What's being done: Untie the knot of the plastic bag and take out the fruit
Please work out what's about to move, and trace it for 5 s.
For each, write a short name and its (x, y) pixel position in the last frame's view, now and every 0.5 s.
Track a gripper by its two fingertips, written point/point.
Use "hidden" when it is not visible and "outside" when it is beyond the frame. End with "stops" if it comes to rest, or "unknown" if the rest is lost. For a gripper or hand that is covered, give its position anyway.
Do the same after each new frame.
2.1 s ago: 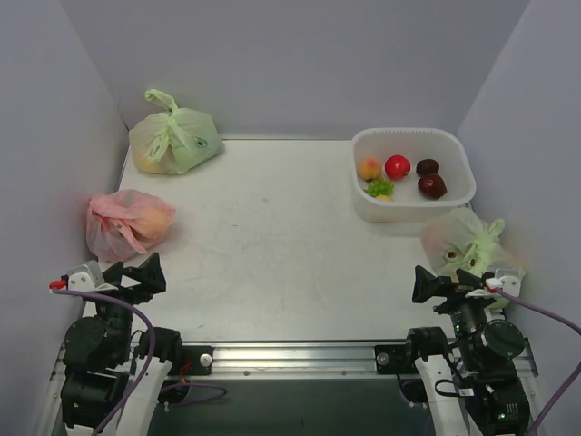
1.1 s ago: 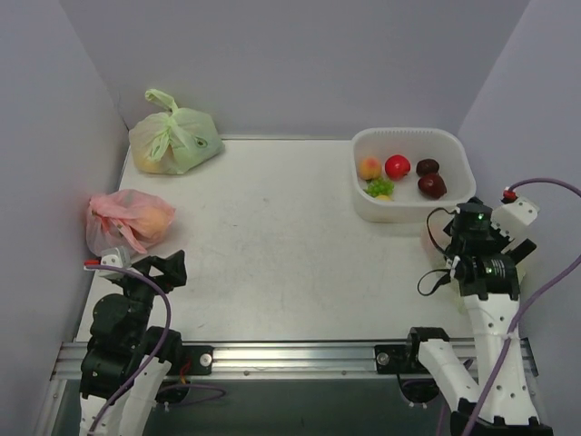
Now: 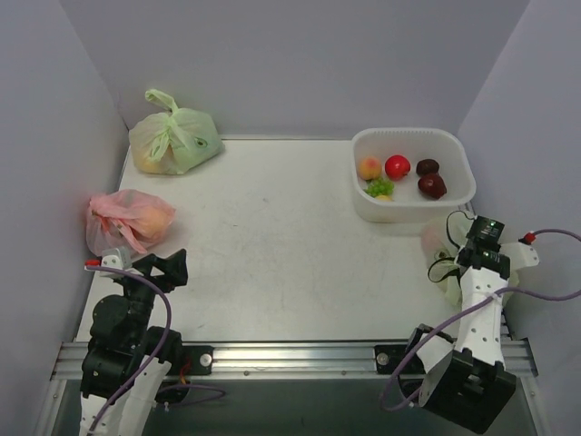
green plastic bag with avocado print: (465, 255) (383, 252) (297, 250) (292, 248) (297, 251) (293, 255) (287, 259) (284, 256) stops
yellow bell pepper: hidden hidden hidden hidden hidden hidden hidden hidden (291, 262) hidden (289, 274)
robot's left gripper: (153, 255)/(183, 249) (156, 254)/(186, 250) (196, 247)/(223, 243) (233, 254)/(258, 252) (244, 255)/(273, 251) (252, 263)/(281, 257) (255, 257)/(266, 253) (219, 231)/(219, 231) (233, 241)/(233, 241) (226, 248)/(226, 248) (208, 245)/(226, 240)
robot's right gripper: (470, 268)/(470, 268) (395, 250)/(395, 250) (318, 232)/(318, 232) (306, 235)/(332, 235) (303, 230)/(322, 231) (295, 254)/(295, 254) (290, 260)/(290, 260) (349, 242)/(349, 242) (300, 242)/(321, 234) (311, 237)/(328, 230) (349, 223)/(349, 223)

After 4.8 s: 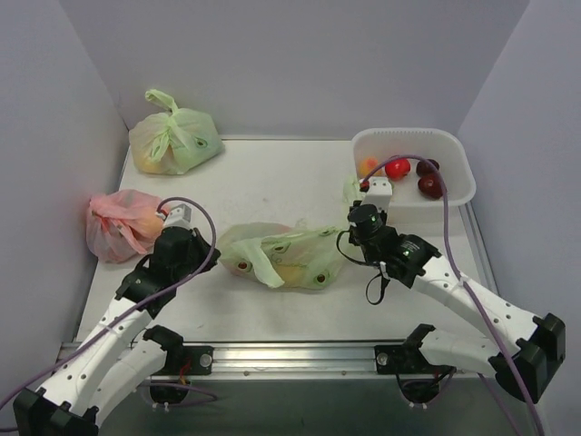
green plastic bag with avocado print: (286, 253) (283, 253) (289, 253) (295, 254) (284, 247) (274, 239) (274, 240) (270, 247) (272, 257) (281, 259) (281, 262)
bunch of tan longans: hidden (278, 253) hidden (286, 260) (272, 236) hidden hidden (254, 244) (257, 256) (255, 260) (254, 261)
yellow bell pepper: (289, 274) (289, 274) (291, 275) (294, 277) (289, 275) (286, 268) (286, 267) hidden (278, 266) (283, 266) (285, 264)
red-orange mango: hidden (292, 247) (294, 246) (299, 251) hidden (266, 227) (266, 229) (268, 239) stops
yellow bananas: hidden hidden hidden hidden hidden (268, 228) (266, 230) hidden hidden (284, 249) (282, 249)
robot's left gripper: (217, 252)/(217, 252) (211, 208)/(242, 206) (252, 235)/(284, 245) (250, 237)/(282, 246) (234, 216)/(234, 216) (230, 220)/(230, 220) (228, 215)/(228, 215) (213, 215)/(213, 215) (215, 226)/(215, 226) (223, 238)/(223, 238) (226, 241)/(226, 241)
robot's right gripper: (356, 223)/(358, 223) (329, 219)/(329, 219) (323, 222)/(323, 222) (329, 227)/(329, 227) (342, 223)/(343, 223) (331, 201)/(355, 196) (271, 211)/(289, 202) (283, 299)/(297, 288) (274, 279)/(290, 263) (334, 264)/(354, 258) (258, 271)/(275, 258)

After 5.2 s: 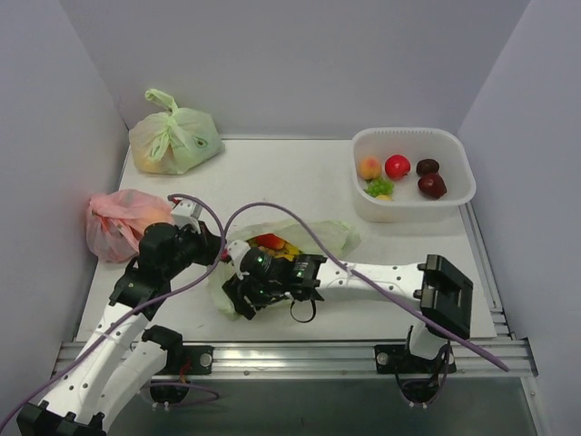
green plastic bag with avocado print: (280, 263) (278, 265) (276, 265) (274, 265) (272, 264) (283, 248) (280, 240) stops
bunch of tan longans: (254, 262) (253, 263) (254, 269) (251, 270) (251, 269) (267, 242) (273, 221) (274, 212) (283, 162) (350, 122) hidden
yellow bell pepper: (285, 263) (283, 277) (283, 275) (281, 276) hidden (291, 266) (290, 259) stops
red apple: hidden (241, 271) (241, 272) hidden (244, 273) hidden (263, 254) stops
red-orange mango: (270, 242) hidden hidden (272, 243) (270, 242) hidden (282, 243) stops
yellow bananas: (281, 249) hidden hidden (279, 248) (278, 247) hidden (276, 229) stops
robot's left gripper: (224, 240)/(224, 240) (222, 247)/(222, 247) (222, 248)/(222, 248) (223, 248)/(223, 248) (222, 249)/(222, 249) (230, 221)/(230, 221) (224, 203)/(224, 203) (223, 205)/(223, 205) (224, 206)/(224, 206) stops
robot's right gripper: (238, 310)/(250, 295) (245, 283)/(259, 267) (248, 278)/(263, 261) (243, 279)/(256, 261) (249, 276)/(252, 272) (265, 241)/(269, 236) (291, 230)/(296, 226) (283, 218)/(288, 214) (283, 174)/(289, 169) (389, 135)/(395, 136) (406, 153)/(434, 164)

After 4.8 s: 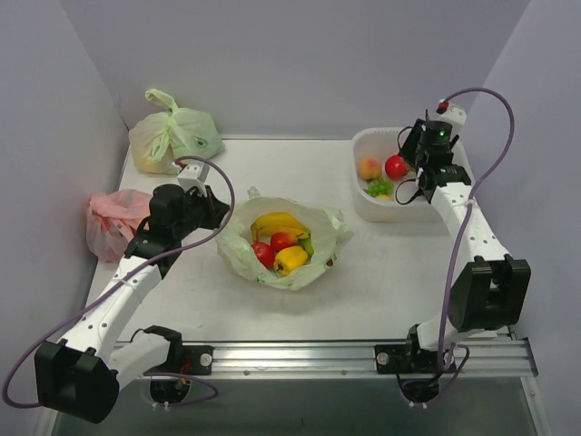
green plastic bag with avocado print: (281, 242) (282, 242) (277, 246) (279, 251) (276, 256) (281, 257) (277, 256) (283, 254) (284, 255) stops
robot's left gripper: (227, 206)/(227, 206) (227, 206)/(227, 206) (204, 203)/(228, 204) (216, 248)/(246, 244) (214, 267)/(245, 261) (224, 270)/(233, 269) (233, 265)/(236, 265) (243, 261)/(244, 261) (247, 266)/(248, 266) (249, 269)/(250, 269) (253, 272)/(254, 272)
robot's right gripper: (409, 146)/(424, 152) (369, 154)/(402, 158) (298, 220)/(327, 199) (280, 261)/(306, 240) (278, 284)/(302, 267) (299, 273)/(325, 265) (281, 265)/(306, 253) (279, 261)/(305, 250) (281, 253)/(293, 248) (281, 263)/(306, 252) (280, 261)/(307, 253)

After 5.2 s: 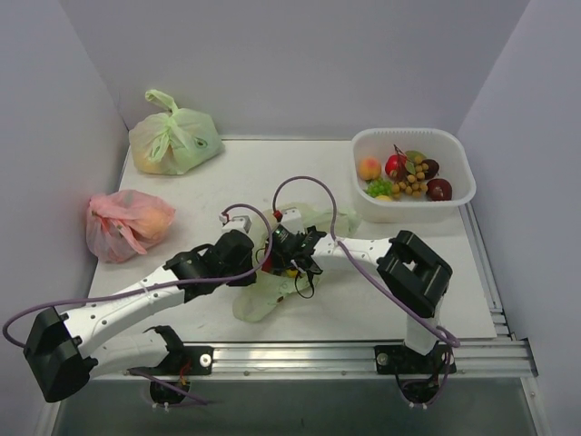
green plastic bag with avocado print: (288, 256) (291, 251) (293, 240) (293, 237) (293, 239) (293, 241) (288, 247) (279, 260) (280, 258) (280, 255) (278, 253)
yellow bell pepper: (291, 264) (295, 251) (312, 197) (379, 165) (381, 182) (369, 173) stops
red apple: (271, 261) (270, 251) (266, 241) (265, 240) (265, 240) (265, 242) (266, 248) (263, 261) (265, 258) (263, 258) (268, 259)
robot's left gripper: (254, 274)/(255, 274) (252, 265)/(253, 265) (246, 242)/(247, 242) (247, 240)/(248, 240) (245, 244)/(246, 244) (246, 245)/(247, 245) (244, 263)/(245, 263) (243, 272)/(244, 272) (243, 272)/(244, 272) (244, 270)/(245, 270) (238, 269)/(239, 269)
robot's right gripper: (283, 263)/(308, 256) (281, 251)/(302, 243) (290, 207)/(311, 197) (370, 150)/(393, 153) (376, 156)/(405, 165) (312, 185)/(341, 173) (281, 263)/(296, 253) (265, 291)/(275, 283) (257, 257)/(281, 248) (248, 255)/(271, 246) (245, 262)/(262, 252)

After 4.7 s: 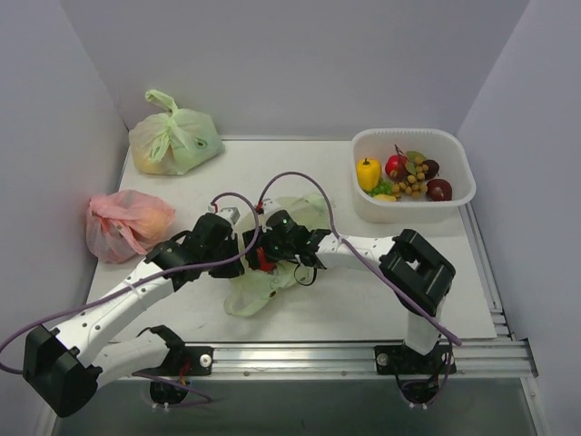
green plastic bag with avocado print: (279, 253) (277, 253) (276, 252) (278, 251) (281, 252) (281, 253) (281, 252) (281, 251) (279, 247) (279, 245) (272, 236)
red apple: (265, 259) (271, 259) (285, 232) (355, 178) (414, 176) hidden (407, 199) stops
yellow bananas: hidden hidden (284, 234) (284, 234) (285, 235) (285, 235) (286, 236) (285, 237) (286, 235) (283, 231) (271, 224)
robot's left gripper: (242, 270)/(243, 270) (237, 269)/(238, 269) (234, 266)/(235, 266) (234, 265)/(235, 265) (236, 268)/(237, 268) (236, 267)/(237, 267) (238, 266)/(239, 266) (241, 261)/(242, 261) (243, 262)/(244, 262) (242, 264)/(243, 264) (230, 237)/(231, 237)
robot's right gripper: (245, 261)/(267, 250) (250, 264)/(268, 253) (264, 242)/(283, 229) (347, 152)/(373, 150) (427, 150)/(454, 164) (420, 149)/(452, 164) (303, 215)/(330, 199) (265, 256)/(282, 242) (279, 238)/(295, 231) (279, 242)/(285, 240) (290, 241)/(296, 237)

